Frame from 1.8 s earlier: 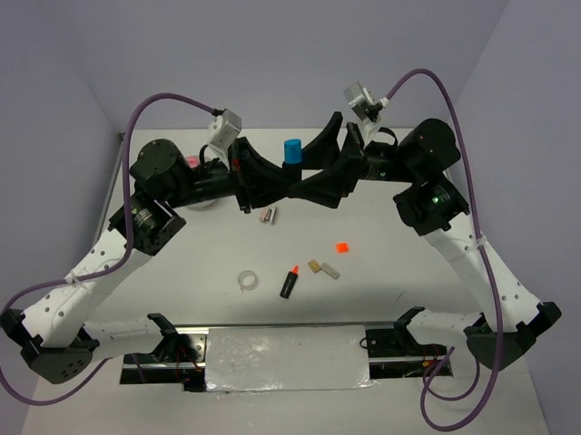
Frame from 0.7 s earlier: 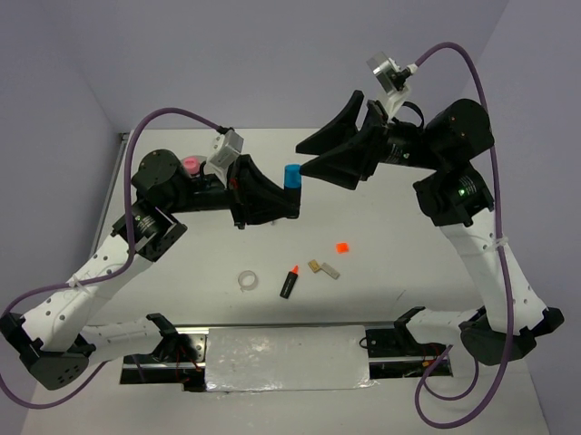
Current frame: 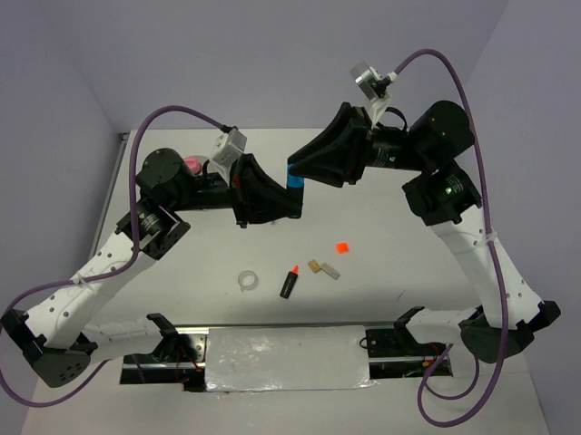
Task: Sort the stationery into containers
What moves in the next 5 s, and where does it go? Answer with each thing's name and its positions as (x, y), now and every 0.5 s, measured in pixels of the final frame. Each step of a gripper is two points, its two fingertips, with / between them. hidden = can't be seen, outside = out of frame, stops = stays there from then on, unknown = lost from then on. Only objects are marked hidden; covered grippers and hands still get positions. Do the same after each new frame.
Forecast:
blue-capped black highlighter: (295, 190) (296, 189) (292, 185) (289, 189) (287, 191) (284, 190) (280, 189) (271, 192) (263, 194) (265, 202) (270, 206)
robot's left gripper: (303, 204)/(303, 208) (305, 203)/(305, 206) (299, 196)/(299, 199) (293, 200)/(293, 203) (290, 200)/(290, 202) (286, 198)/(286, 201) (282, 198)/(281, 201) (276, 202)/(275, 206) (269, 204)/(269, 207) (272, 222)/(272, 225) (273, 218)/(273, 222)
robot's right gripper: (289, 168)/(288, 159) (285, 167)/(284, 161) (284, 162)/(284, 157) (282, 167)/(283, 162) (284, 169)/(285, 164) (277, 168)/(278, 163) (272, 172)/(273, 166) (266, 172)/(267, 167) (261, 205)/(263, 190) (259, 193)/(259, 183) (262, 199)/(262, 193)

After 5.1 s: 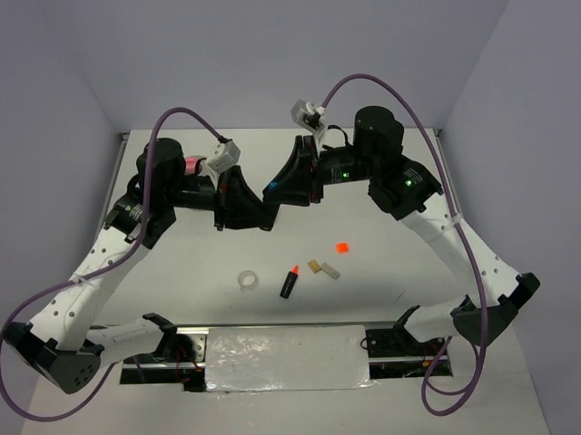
blue-capped black highlighter: (271, 206) (267, 159) (240, 159) (220, 164) (214, 172) (213, 178) stops
robot's left gripper: (274, 218)/(274, 221) (212, 191)/(242, 194) (153, 226)/(187, 213) (154, 236)/(187, 222) (157, 232)/(191, 220) (204, 227)/(235, 225) (265, 261)/(291, 271) (269, 281)/(290, 291) (282, 280)/(289, 284) (273, 270)/(281, 274) (267, 254)/(275, 259)
robot's right gripper: (263, 198)/(263, 193) (267, 141)/(271, 139) (234, 143)/(239, 143) (214, 149)/(219, 149) (201, 157)/(221, 157) (268, 122)/(297, 126) (345, 211)/(373, 218) (343, 220)/(370, 227) (341, 220)/(368, 227) (347, 232)/(374, 249) (339, 234)/(357, 255)

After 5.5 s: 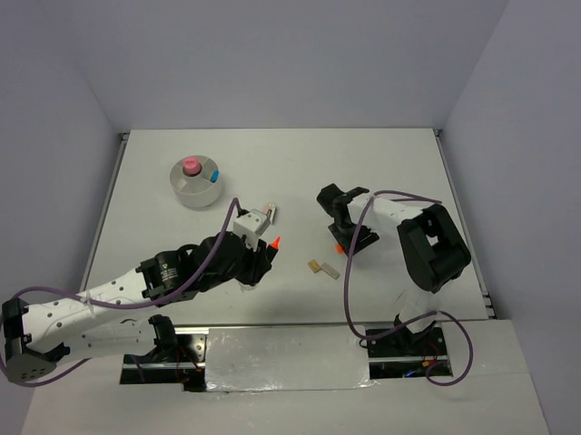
orange-tipped black highlighter: (270, 253) (273, 257) (296, 251) (305, 225) (302, 220) (301, 216) (300, 210) (302, 203) (302, 189) (288, 173) (280, 166)
orange highlighter cap: (341, 247) (332, 227) (314, 158) (304, 155) (304, 178) (306, 181) (305, 185) (306, 181) (306, 169) (292, 153) (283, 149)
robot's left gripper: (262, 260)/(271, 265) (262, 261)/(270, 266) (289, 257)/(295, 263) (305, 229)/(305, 234) (302, 224)/(301, 230) (302, 221)/(301, 226) (301, 215)/(300, 220) (301, 208)/(300, 214) (300, 194)/(302, 201) (283, 175)/(289, 183) (277, 172)/(284, 179)
robot's right gripper: (341, 239)/(351, 255) (342, 246)/(347, 253) (311, 160)/(318, 162) (302, 151)/(304, 147) (301, 179)/(301, 174) (306, 180)/(306, 174) (303, 187)/(302, 181) (299, 197)/(296, 185) (292, 198)/(300, 179) (289, 186)/(300, 172) (266, 165)/(278, 158)

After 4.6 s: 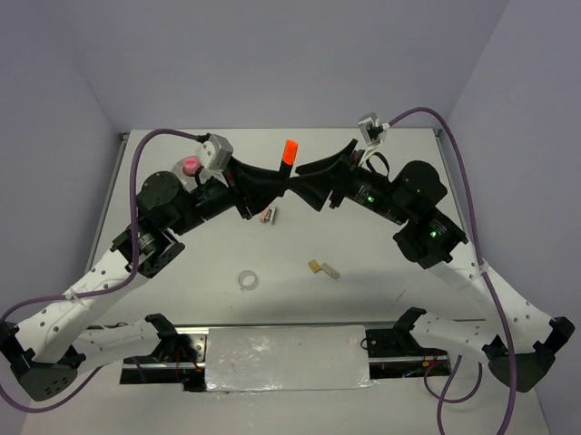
orange-tipped black highlighter: (286, 170) (279, 166) (282, 167) (289, 173) (294, 187) (293, 189) (291, 185) (290, 189) (295, 196) (297, 197) (300, 194)
orange highlighter cap: (290, 151) (282, 149) (285, 149) (290, 154) (294, 168) (293, 170) (291, 165) (290, 171) (296, 177) (299, 179) (302, 176)
robot's left gripper: (282, 175)/(288, 183) (276, 171)/(283, 178) (274, 170)/(281, 177) (274, 172)/(292, 203) (290, 183)/(294, 209) (302, 200)/(301, 207) (300, 195)/(300, 201) (297, 198)/(297, 204) (300, 207)/(300, 212) (304, 207)/(303, 212) (306, 205)/(306, 210)
robot's right gripper: (285, 179)/(296, 167) (267, 165)/(277, 160) (271, 162)/(277, 159) (288, 152)/(290, 146) (289, 192)/(287, 184) (287, 194)/(285, 186) (286, 196)/(284, 180) (302, 181)/(302, 154) (310, 173)/(304, 148) (293, 172)/(291, 154) (289, 173)/(289, 162)

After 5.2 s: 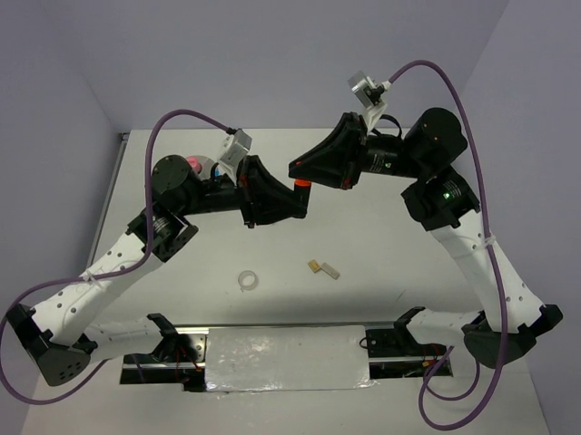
orange-tipped black highlighter: (301, 192) (302, 192) (297, 190) (289, 190) (281, 192) (280, 200) (283, 211) (280, 200) (268, 162) (240, 161) (219, 165)
orange highlighter cap: (303, 174) (304, 173) (304, 172) (296, 173) (287, 175) (287, 184) (290, 196) (287, 186) (275, 152) (245, 151) (224, 156)
robot's left gripper: (307, 202)/(307, 207) (308, 200)/(308, 204) (299, 198)/(297, 201) (292, 192)/(290, 196) (283, 203)/(282, 207) (282, 209)/(282, 214) (283, 220)/(282, 224) (283, 204)/(285, 226) (184, 207)/(216, 201) (165, 231)/(199, 220) (169, 236)/(203, 227)
robot's right gripper: (289, 169)/(289, 167) (290, 171)/(290, 166) (291, 173)/(291, 168) (286, 167)/(286, 162) (274, 189)/(274, 179) (277, 204)/(277, 192) (282, 197)/(282, 190) (284, 196)/(284, 191) (272, 143)/(277, 143) (227, 134)/(232, 134) (217, 153)/(222, 153)

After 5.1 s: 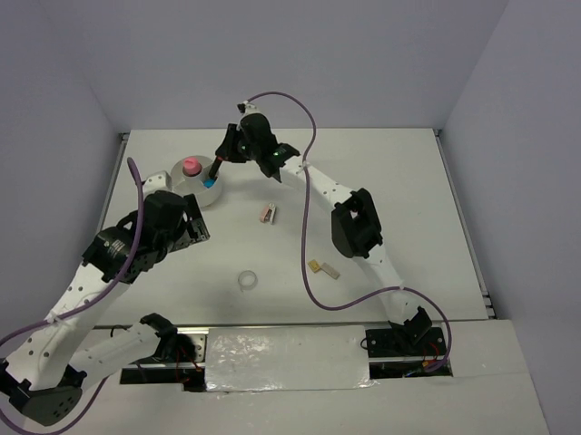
blue-capped black highlighter: (209, 184) (200, 189) (195, 190) (195, 190) (195, 190) (195, 190) hidden hidden hidden hidden hidden
orange-tipped black highlighter: (216, 166) (209, 175) (203, 187) (202, 188) (202, 188) (202, 188) hidden hidden hidden hidden hidden
orange highlighter cap: (221, 157) (211, 169) (203, 185) (202, 186) (202, 186) (202, 186) hidden hidden hidden hidden hidden
grey rectangular eraser: (330, 270) (330, 270) (330, 270) (330, 270) (330, 270) (330, 270) (330, 270) (329, 270) (313, 252) (290, 227) (281, 219)
robot's left gripper: (170, 236)/(203, 226) (173, 232)/(207, 225) (171, 231)/(205, 223) (200, 232)/(232, 231) (242, 218)/(270, 222) (247, 218)/(273, 222) (241, 210)/(270, 214) (238, 201)/(268, 205) (241, 203)/(270, 205) (265, 210)/(285, 202) (275, 213)/(285, 208)
robot's right gripper: (216, 154)/(221, 154) (207, 159)/(214, 159) (211, 179)/(236, 176) (283, 140)/(312, 147) (327, 201)/(355, 208) (327, 234)/(348, 235) (324, 262)/(339, 257) (324, 276)/(337, 271) (322, 265)/(328, 263) (282, 229)/(287, 227) (278, 220)/(283, 218)

